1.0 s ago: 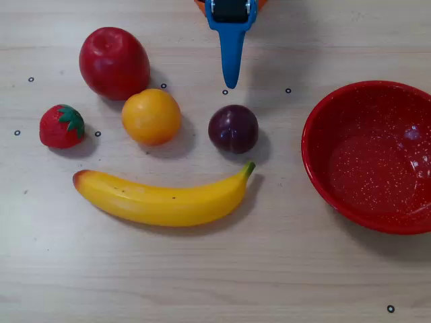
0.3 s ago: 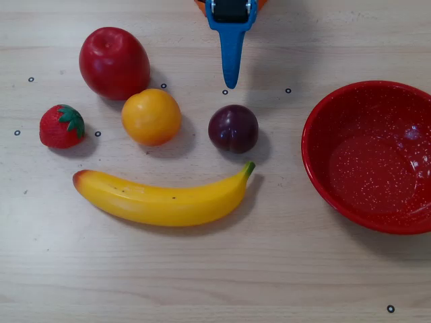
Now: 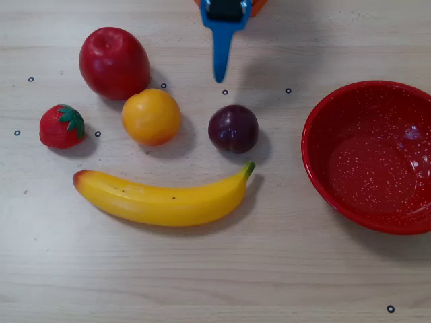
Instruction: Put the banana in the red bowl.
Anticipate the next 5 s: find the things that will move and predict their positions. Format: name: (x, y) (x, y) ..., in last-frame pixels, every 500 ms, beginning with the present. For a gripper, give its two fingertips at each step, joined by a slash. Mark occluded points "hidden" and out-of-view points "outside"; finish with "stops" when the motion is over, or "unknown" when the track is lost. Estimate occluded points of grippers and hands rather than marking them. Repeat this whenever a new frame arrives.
yellow banana: (165, 201) (165, 201) (165, 201) (165, 201) (165, 201) (165, 201) (165, 201) (165, 201) (165, 199) (165, 189) (166, 172)
blue robot gripper: (220, 79)/(219, 81) (207, 55)/(207, 57) (191, 73)/(189, 77) (167, 121)/(158, 153) (166, 155)/(153, 213) (167, 167)/(154, 238) (168, 179)/(155, 263) (167, 182)/(155, 262) (167, 182)/(159, 242) (166, 176)/(161, 223) (165, 161)/(158, 207)

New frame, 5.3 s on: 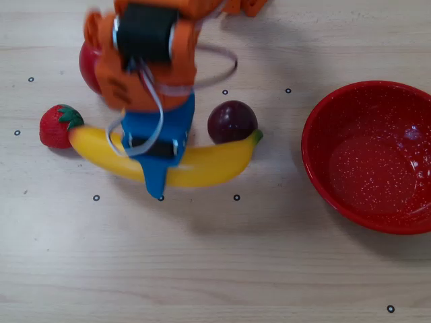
yellow banana: (166, 161) (179, 67) (295, 67) (365, 85) (375, 119) (394, 128) stops
blue robot gripper: (164, 152)/(157, 196) (172, 77)/(165, 108) (285, 62)/(311, 97) (354, 69)/(398, 104) (358, 98)/(407, 129) (358, 103)/(384, 115) (324, 74)/(330, 76) (265, 53)/(268, 54) (236, 60)/(237, 62) (223, 75)/(223, 78) (222, 85)/(222, 88)

